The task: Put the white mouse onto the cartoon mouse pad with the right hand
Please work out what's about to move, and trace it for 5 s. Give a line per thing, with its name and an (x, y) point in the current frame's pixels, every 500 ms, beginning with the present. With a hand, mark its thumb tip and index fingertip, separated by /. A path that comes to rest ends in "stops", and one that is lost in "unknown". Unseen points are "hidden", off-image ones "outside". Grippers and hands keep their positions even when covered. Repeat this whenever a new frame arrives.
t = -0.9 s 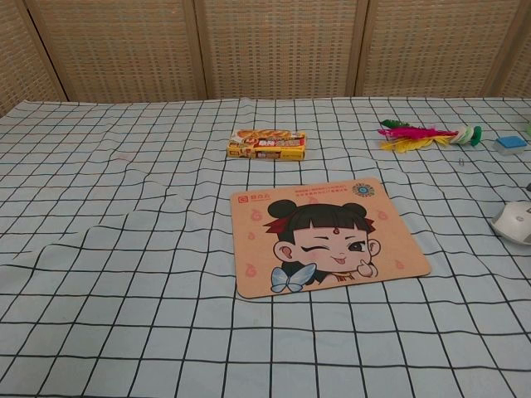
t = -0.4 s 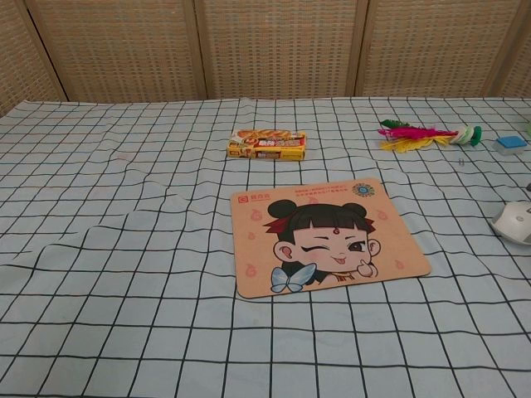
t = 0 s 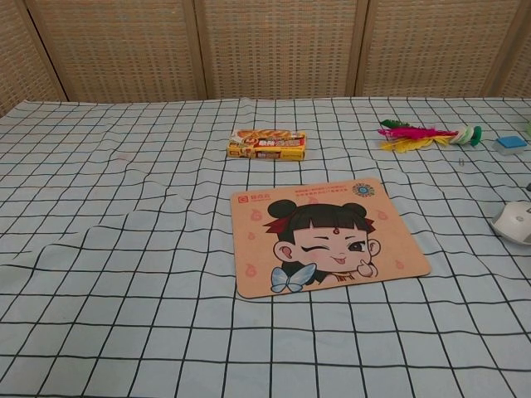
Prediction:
white computer mouse: (517, 222) (517, 222) (517, 222) (517, 222) (517, 222) (516, 221) (510, 217) (475, 188) (395, 179) (347, 210) (321, 233)
right robot hand: outside outside (529, 189)/(504, 150) (529, 216)/(498, 177) (529, 230)/(494, 191) (529, 236)/(492, 200) (520, 236)/(493, 200) (487, 210)/(457, 173) (413, 201)/(374, 171) (369, 225)/(322, 204) (344, 241)/(295, 227)

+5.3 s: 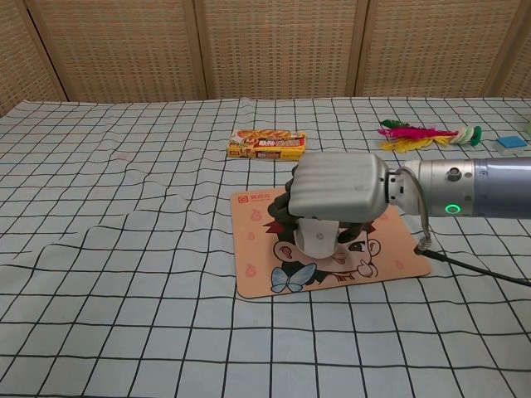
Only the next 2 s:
right robot hand: (339, 239)/(291, 226) (338, 234)/(285, 222) (374, 199)/(315, 177) outside outside

